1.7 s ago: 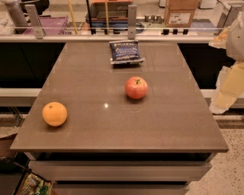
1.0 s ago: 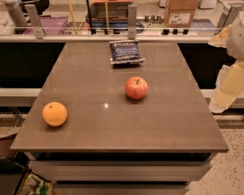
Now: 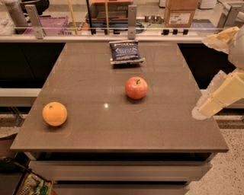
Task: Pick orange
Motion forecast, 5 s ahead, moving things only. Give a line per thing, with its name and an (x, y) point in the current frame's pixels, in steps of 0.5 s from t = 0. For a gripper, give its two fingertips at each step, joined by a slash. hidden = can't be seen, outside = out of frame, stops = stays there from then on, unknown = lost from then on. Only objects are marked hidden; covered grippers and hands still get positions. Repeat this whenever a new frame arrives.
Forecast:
robot gripper: (203, 41)/(194, 115) (187, 47)/(177, 123) (172, 54)/(159, 131) (168, 56)/(150, 131) (163, 58)/(141, 131) (156, 60)/(130, 130) (143, 60)/(115, 127) (132, 65)/(105, 126) (121, 67)/(94, 126) (109, 69)/(80, 125) (99, 70)/(69, 123)

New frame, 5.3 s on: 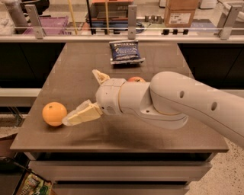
robot gripper: (93, 71)/(63, 122) (85, 75)/(58, 126) (80, 79)/(53, 130) (75, 81)/(48, 133) (69, 79)/(44, 130) (65, 78)/(41, 130) (66, 82)/(41, 134) (57, 92)/(41, 122) (53, 96)/(41, 117) (51, 97)/(40, 117) (50, 97)/(39, 117)

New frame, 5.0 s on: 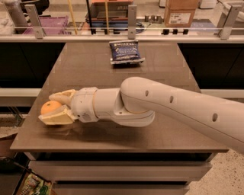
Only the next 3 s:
orange: (53, 112) (57, 108) (67, 97) (74, 85) (75, 74) (76, 62) (72, 52)
robot gripper: (50, 97)/(39, 117) (54, 93)/(44, 114) (63, 83)/(55, 103) (70, 71)/(63, 92) (70, 58)/(64, 82) (71, 46)/(65, 71) (65, 36)/(60, 63)

